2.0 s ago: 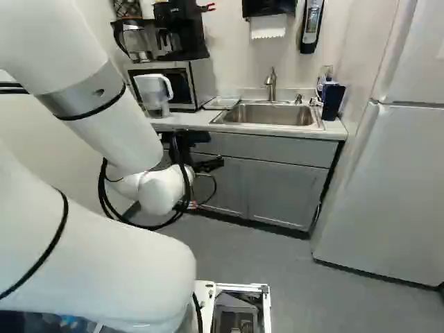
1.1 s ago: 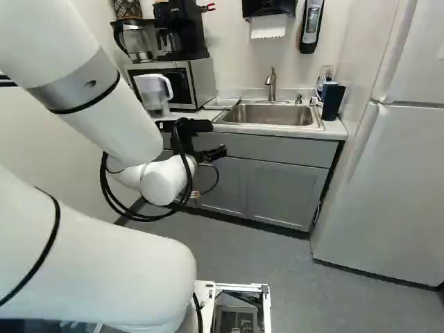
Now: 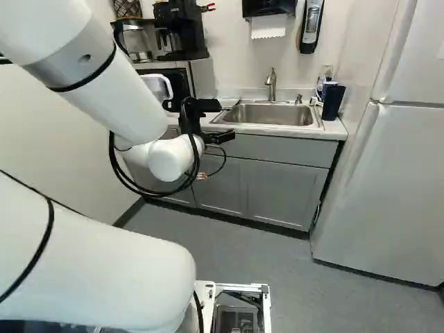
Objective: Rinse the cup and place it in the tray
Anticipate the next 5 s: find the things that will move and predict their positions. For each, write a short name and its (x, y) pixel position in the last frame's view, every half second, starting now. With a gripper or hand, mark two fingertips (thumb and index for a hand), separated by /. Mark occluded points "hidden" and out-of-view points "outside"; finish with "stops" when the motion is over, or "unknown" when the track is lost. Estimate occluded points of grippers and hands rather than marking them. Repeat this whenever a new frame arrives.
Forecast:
robot gripper: (198, 139)/(232, 134) (201, 132)/(236, 128) (203, 125)/(239, 121) (204, 117)/(241, 114) (206, 107)/(242, 105) (206, 99)/(243, 97) (207, 92)/(245, 91) (207, 84)/(245, 84) (207, 76)/(245, 76) (206, 66)/(245, 68) (205, 58)/(244, 60)

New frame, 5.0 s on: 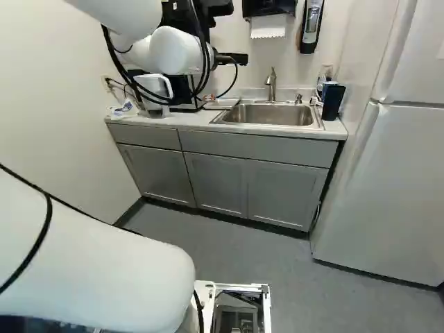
dark plastic cup: (332, 103) (333, 104) (334, 106) (332, 107) (316, 107) (298, 108) (286, 110) (287, 114) (290, 117) stops
metal faucet handle: (273, 73) (272, 73) (270, 73) (265, 73) (249, 74) (230, 75) (215, 76) (210, 78) stops

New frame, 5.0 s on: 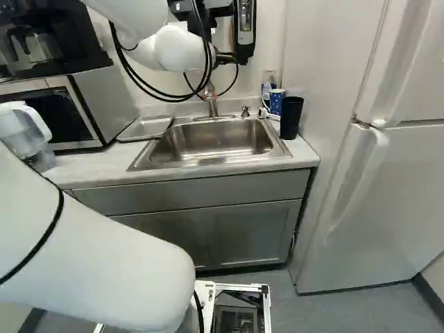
robot gripper: (205, 58)/(244, 61) (205, 60)/(242, 62) (203, 66)/(240, 68) (202, 72)/(237, 74) (201, 78)/(235, 80) (204, 79)/(238, 80) (204, 78)/(238, 79) (203, 72)/(237, 73) (203, 70)/(237, 72) (203, 70)/(237, 71) (198, 71)/(234, 72)
hand on the right: outside outside outside outside (443, 180)/(418, 200) (443, 180)/(413, 200) (443, 179)/(409, 199) (443, 182)/(410, 203) (443, 182)/(412, 203) (443, 181)/(413, 201) (443, 180)/(411, 199)

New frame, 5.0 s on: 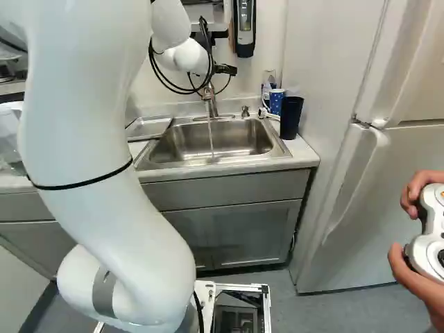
white game controller: (435, 234) (436, 238) (436, 241) (436, 242) (435, 242) (434, 242) (432, 241) (429, 241) (429, 249) (435, 284) (437, 302)
robot gripper: (198, 71)/(234, 72) (193, 76)/(230, 78) (189, 85)/(228, 87) (191, 95)/(227, 97) (193, 104)/(227, 106) (194, 110)/(229, 111) (198, 112)/(232, 114) (207, 112)/(242, 114) (219, 111)/(255, 114) (234, 107)/(269, 111) (245, 112)/(280, 115)
hand on the left: (443, 284)/(396, 244) (443, 290)/(395, 248) (443, 293)/(397, 251) (443, 295)/(398, 252) (443, 295)/(396, 252) (443, 292)/(394, 250) (443, 291)/(392, 249) (442, 294)/(385, 247) (441, 305)/(386, 253) (441, 328)/(399, 286) (441, 332)/(405, 299)
hand on the right: (443, 180)/(411, 199) (443, 182)/(411, 204) (443, 185)/(413, 206) (443, 188)/(414, 208) (443, 188)/(413, 208) (443, 187)/(411, 208) (443, 187)/(410, 209) (443, 187)/(406, 210) (443, 192)/(413, 215) (443, 221)/(431, 239) (443, 234)/(441, 249)

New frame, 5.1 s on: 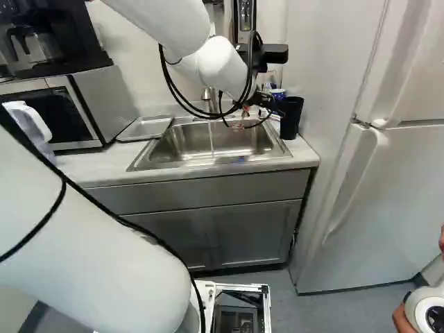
white game controller: (437, 304) (435, 299) (432, 292) (430, 285) (429, 282) (429, 282) (430, 284) (431, 286) (432, 289) (435, 299) (436, 301)
robot gripper: (247, 113)/(282, 117) (253, 112)/(286, 121) (261, 109)/(290, 127) (268, 108)/(292, 131) (272, 107)/(293, 133) (273, 105)/(294, 132) (275, 105)/(297, 131) (272, 109)/(298, 127) (268, 114)/(300, 122) (269, 116)/(302, 119) (271, 115)/(303, 119)
hand on the left: (441, 332)/(406, 300) (440, 331)/(401, 299) (441, 316)/(394, 297) (439, 303)/(392, 285) (437, 299)/(392, 275) (434, 300)/(394, 276) (414, 308)/(396, 278) (415, 313)/(398, 279) (418, 313)/(400, 280) (431, 332)/(408, 283) (438, 325)/(411, 285)
hand on the right: (443, 236)/(442, 250) (443, 230)/(438, 247) (443, 225)/(433, 242) (443, 220)/(428, 238) (443, 217)/(425, 235) (443, 218)/(425, 236) (443, 219)/(426, 238) (443, 221)/(429, 239) (443, 223)/(431, 240) (443, 230)/(438, 245) (443, 233)/(440, 247)

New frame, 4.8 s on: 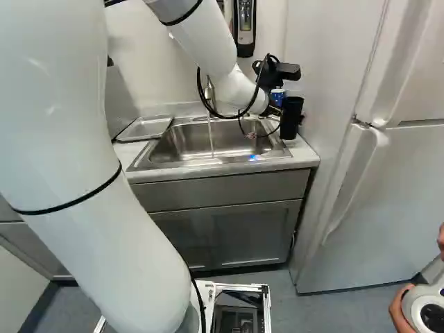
dark plastic cup: (291, 118) (291, 118) (289, 117) (286, 110) (282, 100) (277, 96) (268, 96) (261, 102) (253, 108) (243, 115) (231, 122)
white game controller: (436, 302) (436, 301) (436, 291) (436, 276) (434, 271) (430, 270) (428, 276) (427, 282) (427, 289) stops
robot gripper: (270, 115)/(302, 119) (273, 116)/(303, 119) (277, 115)/(300, 118) (275, 108)/(296, 111) (272, 99)/(293, 101) (266, 94)/(288, 96) (257, 96)/(279, 96) (250, 101)/(272, 101) (243, 108)/(264, 107) (233, 114)/(255, 113) (221, 120)/(242, 120)
hand on the left: (436, 332)/(411, 284) (441, 314)/(410, 286) (439, 329)/(393, 271) (441, 322)/(399, 252) (427, 276)/(393, 249) (432, 282)/(386, 257) (427, 300)/(386, 271) (428, 308)/(387, 280) (425, 316)/(388, 290) (425, 323)/(392, 298) (420, 321)/(390, 299)
hand on the right: (443, 233)/(441, 247) (443, 232)/(438, 248) (443, 221)/(438, 234) (443, 202)/(441, 214) (443, 194)/(433, 213) (443, 200)/(423, 221) (443, 213)/(420, 234) (443, 223)/(417, 242) (442, 322)/(413, 253) (441, 330)/(413, 260) (429, 327)/(410, 261)

